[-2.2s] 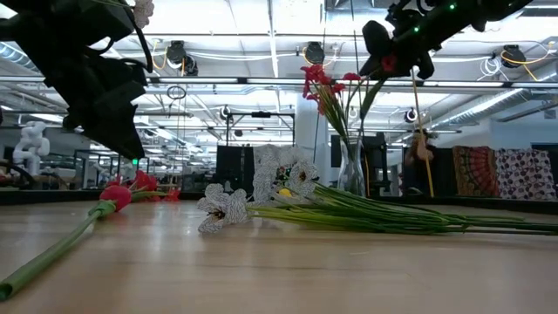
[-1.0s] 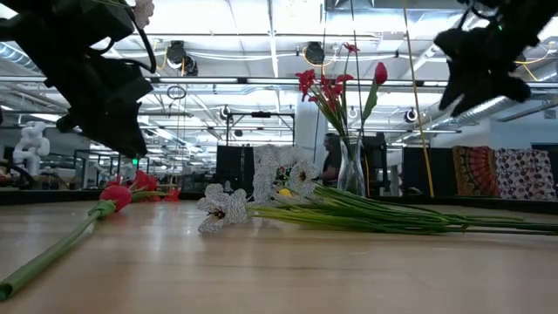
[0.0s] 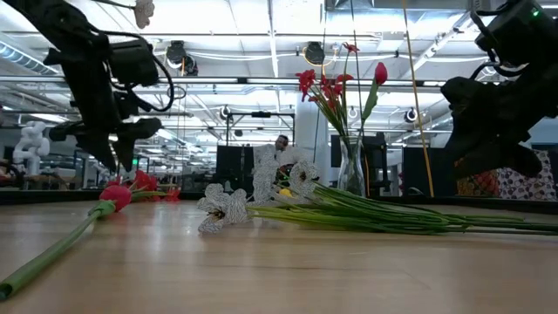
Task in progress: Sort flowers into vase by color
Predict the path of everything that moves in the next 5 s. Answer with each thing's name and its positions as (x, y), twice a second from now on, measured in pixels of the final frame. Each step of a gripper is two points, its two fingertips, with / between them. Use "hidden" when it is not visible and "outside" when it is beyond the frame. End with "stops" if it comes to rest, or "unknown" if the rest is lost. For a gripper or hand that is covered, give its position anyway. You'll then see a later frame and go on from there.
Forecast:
red flower bunch: (139, 189) (143, 190) (152, 192) (162, 179) (185, 154) (210, 85) (224, 35) (232, 23) stops
robot's left gripper: (115, 167)/(128, 167) (114, 190)/(127, 190) (122, 201)/(135, 201) (129, 201)/(130, 201) (166, 158)/(167, 157) (199, 92)/(199, 92) (215, 33)/(215, 32) (237, 11)/(237, 10) outside outside outside
robot's right gripper: (436, 168)/(447, 179) (436, 174)/(447, 183) (437, 178)/(448, 187) (437, 178)/(448, 187) (435, 177)/(446, 185) (423, 165)/(434, 174) (378, 63)/(380, 80) outside outside outside outside

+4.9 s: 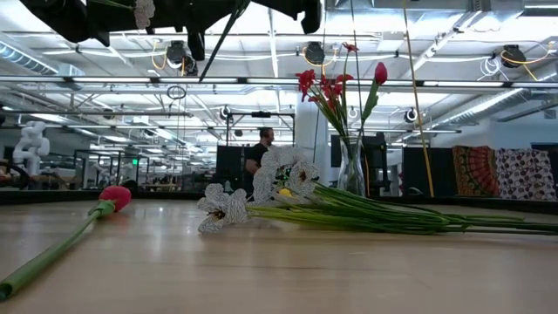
red flower bunch: (229, 22) (233, 24) (239, 26) (253, 31) (305, 31) (334, 38) (362, 45) (391, 52) (380, 43) (369, 51) (358, 69)
robot's left gripper: outside (242, 3)/(242, 1) (243, 10)/outside outside (210, 29)/(208, 19) (172, 52)/(170, 44) (166, 61)/(163, 53) (166, 61)/(163, 53) (166, 62)/(163, 54) stops
robot's right gripper: outside outside outside outside (302, 5)/(303, 5) (389, 24)/(389, 24) (418, 60)/(418, 60) (389, 53)/(389, 53) (380, 32)/(380, 32) (370, 44)/(370, 44) (352, 72)/(352, 72)

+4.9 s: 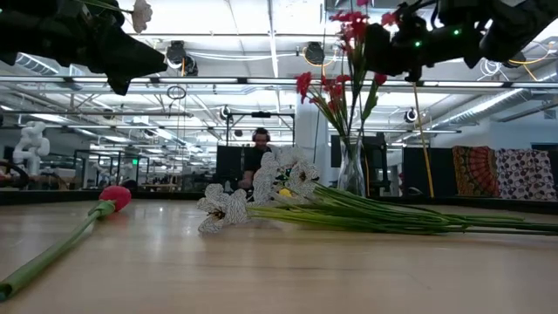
red flower bunch: (359, 65) (352, 82) (352, 92) (355, 98) (357, 99) stops
robot's left gripper: (165, 66)/(162, 58) (165, 66)/(162, 59) (165, 66)/(162, 58) (164, 69)/(161, 61) (162, 77)/(160, 69) (163, 80)/(160, 74) (161, 85)/(159, 78) (153, 112)/(151, 107) (147, 114)/(144, 108) (153, 105)/(150, 100) (152, 107)/(149, 101)
robot's right gripper: (355, 65)/(355, 65) (346, 85)/(349, 86) (344, 91)/(354, 97) (359, 94)/(369, 102) (377, 81)/(385, 89) (410, 114)/(414, 117) (425, 129)/(425, 129) (433, 148)/(433, 148) (396, 116)/(396, 116) (357, 97)/(358, 101) (368, 154)/(369, 164)

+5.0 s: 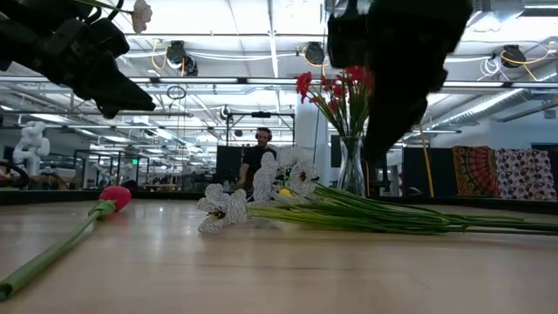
white flower bunch: (336, 202) (337, 203) (324, 197) (321, 97) (307, 34) (277, 26) (256, 22) (254, 22) (255, 23) (255, 26) (256, 28)
robot's left gripper: (152, 107)/(149, 101) (151, 108)/(148, 103) (153, 111)/(151, 105) (166, 86)/(164, 79) (178, 40)/(175, 31) (188, 0)/outside outside outside (244, 8)/outside (242, 11)/(238, 2) outside
robot's right gripper: (368, 154)/(369, 164) (395, 257)/(392, 247) (359, 235)/(359, 234) (331, 114)/(331, 114) (278, 11)/(279, 12) outside outside outside outside outside outside

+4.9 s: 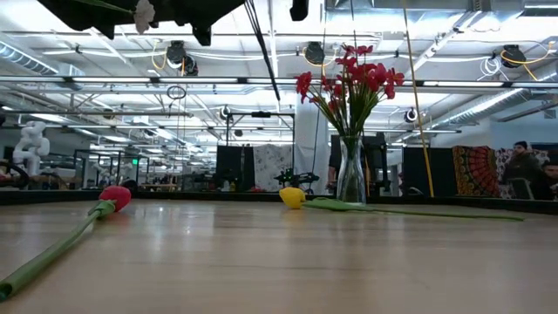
white flower bunch: (256, 28) (255, 26) (256, 28) (213, 28) (169, 28) (126, 28) (107, 28) (89, 28) (110, 34) (146, 28) hidden
robot's left gripper: outside outside outside outside outside outside outside outside (110, 2)/(110, 0) outside outside
robot's right gripper: outside outside outside outside outside/(266, 11) (306, 62)/(316, 71) (310, 51)/(322, 63) (311, 51)/(323, 63) (311, 58)/(324, 68) (303, 83)/(317, 91) (302, 80)/(317, 90)

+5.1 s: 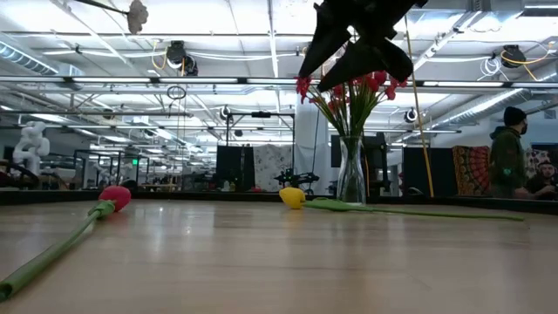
robot's left gripper: outside outside outside outside outside outside outside outside outside outside (10, 73)/outside
robot's right gripper: (303, 77)/(318, 88) (312, 51)/(329, 69) (313, 44)/(331, 64) (294, 52)/(313, 74) (284, 53)/(304, 75) stops

